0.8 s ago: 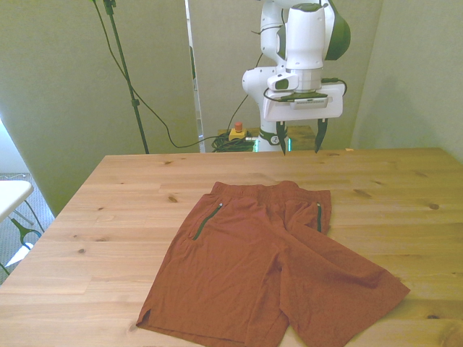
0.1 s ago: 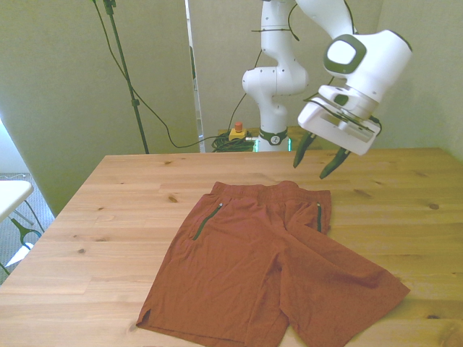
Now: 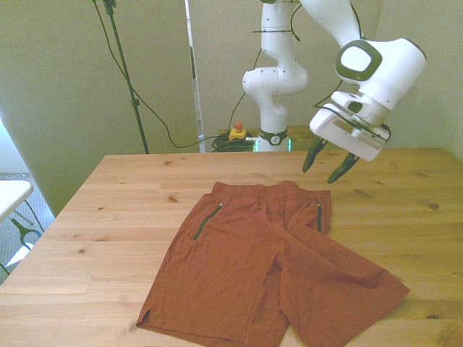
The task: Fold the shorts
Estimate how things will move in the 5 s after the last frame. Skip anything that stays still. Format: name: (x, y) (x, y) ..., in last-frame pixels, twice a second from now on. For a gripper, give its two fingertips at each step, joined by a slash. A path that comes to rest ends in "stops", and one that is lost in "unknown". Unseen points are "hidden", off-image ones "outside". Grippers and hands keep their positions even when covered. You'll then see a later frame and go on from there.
rust-orange shorts: (265, 272) (265, 272) (265, 272) (265, 272) (264, 271) (265, 271) (267, 270) (270, 265) (267, 258) (255, 255) (248, 256)
gripper: (303, 169)/(327, 179) (314, 180)/(335, 190) (309, 187)/(330, 196) (306, 190)/(328, 199) (308, 191)/(323, 198) (309, 193)/(319, 197) (318, 189)/(318, 189) (321, 161)/(321, 161) (289, 140)/(289, 140) (236, 157)/(236, 157) (223, 178)/(223, 178)

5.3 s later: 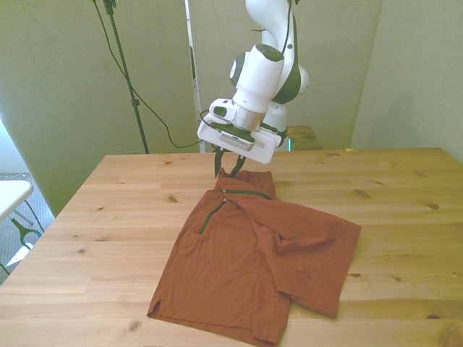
rust-orange shorts: (248, 257) (248, 257) (248, 257) (248, 257) (248, 257) (248, 257) (247, 257) (238, 259) (229, 262) (221, 265) (220, 266)
gripper: (219, 175)/(227, 178) (262, 169)/(282, 177) (332, 207)/(353, 215) (326, 223)/(349, 231) (323, 238)/(349, 247) (325, 243)/(343, 250) (333, 247)/(339, 249) (319, 244)/(319, 244) (225, 215)/(225, 215) (178, 237)/(178, 237) (189, 218)/(202, 225)

